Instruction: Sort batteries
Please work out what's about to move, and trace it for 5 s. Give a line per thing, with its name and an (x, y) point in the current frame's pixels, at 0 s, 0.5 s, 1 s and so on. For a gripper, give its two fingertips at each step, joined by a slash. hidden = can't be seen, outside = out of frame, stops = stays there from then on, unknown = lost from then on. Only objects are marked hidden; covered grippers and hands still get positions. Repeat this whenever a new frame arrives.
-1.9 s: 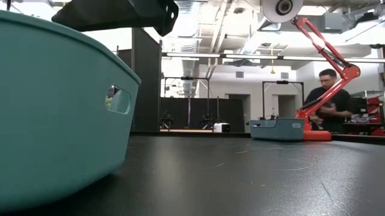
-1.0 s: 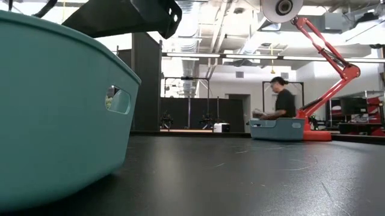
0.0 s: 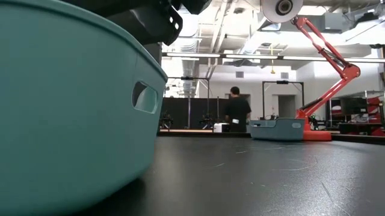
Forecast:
teal plastic basket: (73, 106) (73, 106) (73, 106) (73, 106) (73, 106) (75, 106) (77, 105) (80, 105) stops
right gripper: (65, 59)/(78, 61) (72, 65)/(84, 67) (118, 2)/(125, 4) (129, 4)/(135, 6) (130, 3)/(136, 5) (130, 2)/(136, 5) (131, 2)/(136, 4) (131, 2)/(136, 5) (131, 2)/(136, 5) (133, 4)/(139, 6) (136, 5)/(142, 8)

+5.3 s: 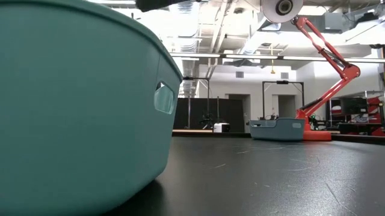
right gripper: (138, 6)/(144, 10) (228, 14)/(234, 14) (307, 25)/(311, 24) (337, 50)/(341, 52) (347, 65)/(350, 69) (343, 73)/(347, 77) (347, 51)/(351, 57) (325, 61)/(329, 65) (296, 81)/(300, 83) (276, 94)/(280, 94) (283, 89)/(287, 89)

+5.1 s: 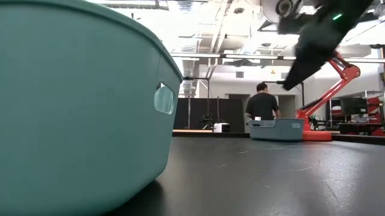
black and copper battery: hidden hidden hidden hidden hidden (377, 152) (362, 150) (347, 149) (333, 148) (318, 146) (303, 145)
right gripper: (285, 88)/(288, 88) (361, 83)/(365, 85) outside outside outside outside outside outside outside outside (283, 75)/(277, 73)

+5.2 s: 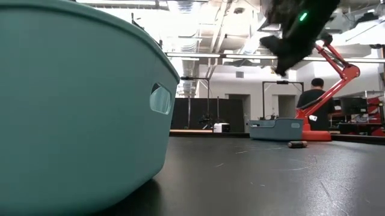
black and copper battery: (297, 145) (286, 144) (277, 143) (270, 142) (266, 142) (266, 142) (265, 142) (257, 122) (262, 105) (267, 106) (261, 116)
right gripper: (283, 75)/(277, 73) (277, 91)/(279, 89) (271, 98)/(269, 95) (274, 114)/(262, 110) (283, 146)/(270, 142) (275, 145)/(264, 142) (268, 144)/(263, 142) (258, 123)/(254, 121) (263, 106)/(260, 105) (267, 107)/(267, 106) (258, 121)/(262, 120)

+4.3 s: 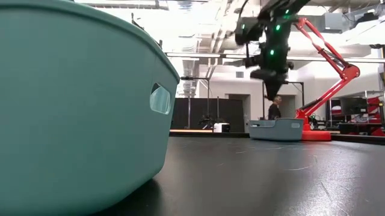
teal plastic basket: (81, 106) (81, 106) (81, 106) (81, 106) (81, 106) (81, 106) (81, 106) (81, 106) (81, 106) (82, 106) (102, 109)
blue-gray plastic bin: (276, 130) (276, 130) (276, 130) (271, 130) (244, 124) (221, 122) (210, 129) stops
black and copper battery: (271, 98) (261, 116) hidden hidden hidden hidden hidden hidden hidden hidden hidden
right gripper: (271, 100)/(269, 98) (260, 118)/(262, 116) (254, 127)/(262, 124) (258, 135)/(261, 133) (236, 128)/(239, 125) (213, 126)/(217, 123) (202, 134)/(206, 130) (192, 103)/(195, 100) (194, 49)/(208, 47) (235, 47)/(248, 43) (261, 88)/(256, 81)

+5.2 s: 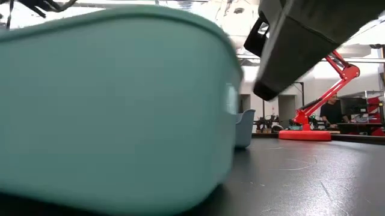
teal plastic basket: (114, 110) (142, 114) (170, 118) (189, 119) (194, 122) (192, 125) (198, 124) (206, 125) (211, 126) stops
left gripper: outside outside (95, 106)/(103, 103) (111, 108)/(118, 106) (105, 117)/(119, 119) (106, 118)/(118, 120) (127, 114)/(133, 112) (139, 115)/(144, 113) (147, 116)/(152, 114) (144, 117)/(148, 114) (137, 117)/(141, 114)
right gripper: (262, 97)/(257, 90) (263, 116)/(256, 110) (263, 135)/(255, 129) (273, 141)/(265, 134) (312, 129)/(296, 122) (285, 103)/(274, 97) (268, 115)/(262, 111) (271, 118)/(264, 114) (272, 121)/(266, 117) (277, 121)/(271, 116) (284, 120)/(278, 115)

